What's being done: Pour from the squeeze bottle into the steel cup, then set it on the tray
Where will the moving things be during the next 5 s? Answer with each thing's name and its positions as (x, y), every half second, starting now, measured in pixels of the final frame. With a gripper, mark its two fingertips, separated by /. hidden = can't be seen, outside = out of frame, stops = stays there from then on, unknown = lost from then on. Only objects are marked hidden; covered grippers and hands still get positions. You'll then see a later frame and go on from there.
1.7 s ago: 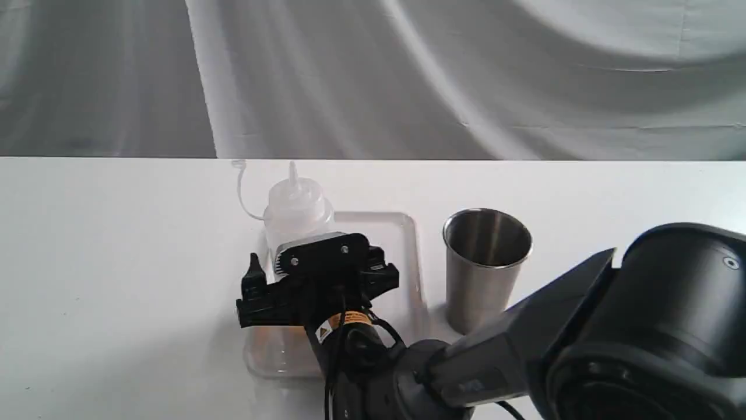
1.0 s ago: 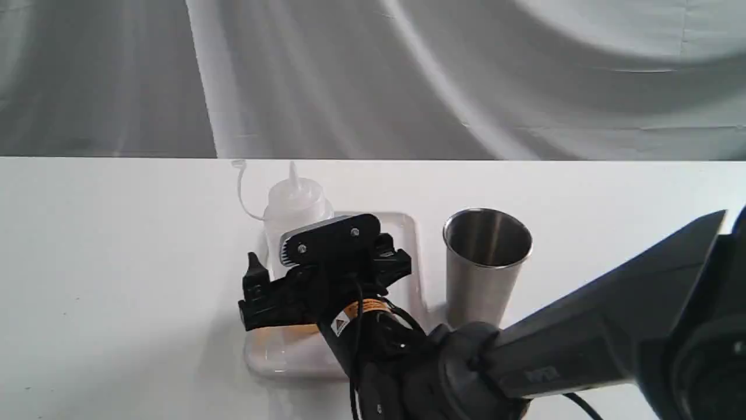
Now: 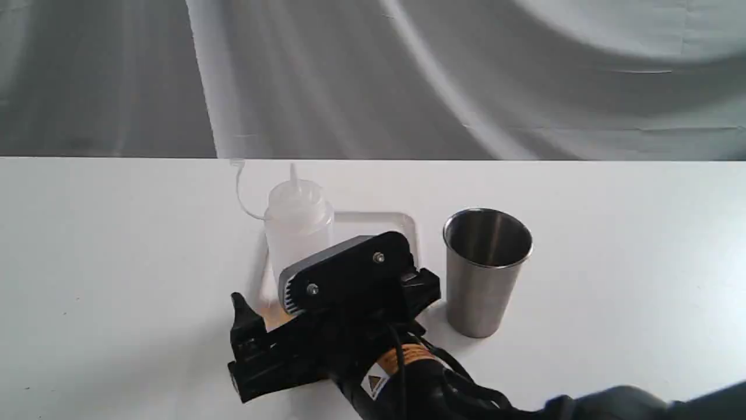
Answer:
robot's right gripper: (242, 302)/(348, 254) (219, 371)/(345, 294) outside/(252, 386) outside outside outside outside (552, 274)/(552, 274) (672, 254)/(672, 254) outside outside

